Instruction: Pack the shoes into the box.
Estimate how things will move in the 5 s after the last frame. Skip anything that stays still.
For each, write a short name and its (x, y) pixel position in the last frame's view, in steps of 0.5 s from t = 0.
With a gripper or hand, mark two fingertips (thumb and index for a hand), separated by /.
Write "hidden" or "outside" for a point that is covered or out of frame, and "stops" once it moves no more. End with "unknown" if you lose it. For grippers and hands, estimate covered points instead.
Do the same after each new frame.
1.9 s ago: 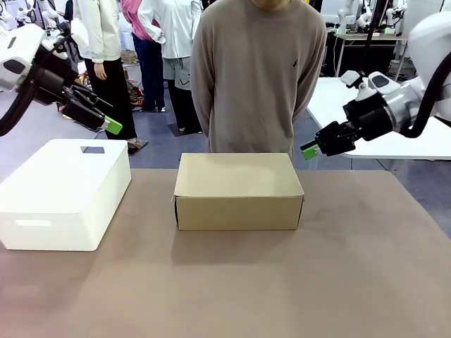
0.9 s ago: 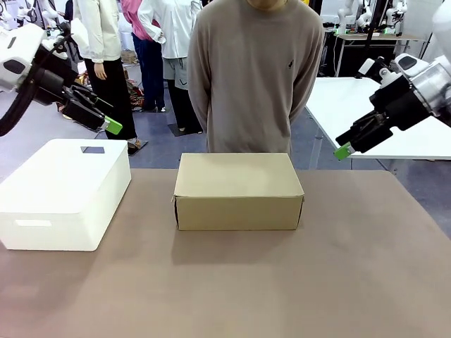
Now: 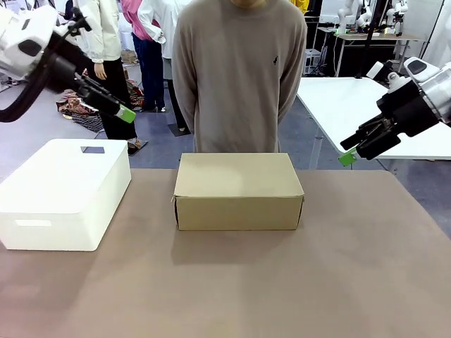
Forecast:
robot's left gripper: (133, 119)/(124, 108) (145, 124)/(142, 121) (155, 131)/(155, 131) (165, 139)/(165, 139) (181, 144)/(181, 144) (188, 153)/(188, 153) (188, 152)/(188, 152) (195, 150)/(195, 150) (223, 150)/(222, 150) (232, 153)/(232, 153) (237, 153)/(237, 153)
robot's right gripper: (342, 149)/(339, 162) (342, 148)/(340, 161) (346, 136)/(340, 150) (350, 132)/(340, 147) stops

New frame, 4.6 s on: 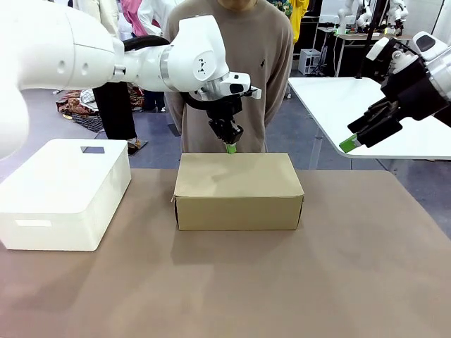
robot's left gripper: (233, 153)/(233, 153) (236, 155)/(236, 155) (235, 160)/(235, 160) (234, 152)/(234, 152) (233, 149)/(233, 149) (234, 149)/(234, 149) (234, 149)/(234, 149) (225, 136)/(225, 136) (204, 118)/(201, 116) (181, 114)/(168, 104) (181, 131)/(161, 115)

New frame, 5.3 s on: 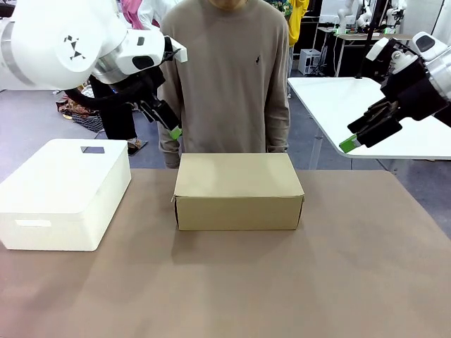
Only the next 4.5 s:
tan cardboard shoe box: (239, 192) (239, 192) (239, 192) (259, 177) (292, 152) (322, 131) (338, 128) (354, 125) (367, 123) (367, 123)
hand on the left: outside outside (188, 130)/(187, 137) (212, 127)/(215, 139) (252, 123)/(260, 144) (284, 122)/(296, 148) (287, 129)/(293, 148) (290, 136)/(291, 147) (291, 142)/(289, 148) (285, 144)/(287, 151)
hand on the right: outside outside (296, 139)/(297, 144) (305, 129)/(308, 135) (319, 111)/(326, 119) (331, 98)/(340, 106) outside outside outside (282, 139)/(279, 149)

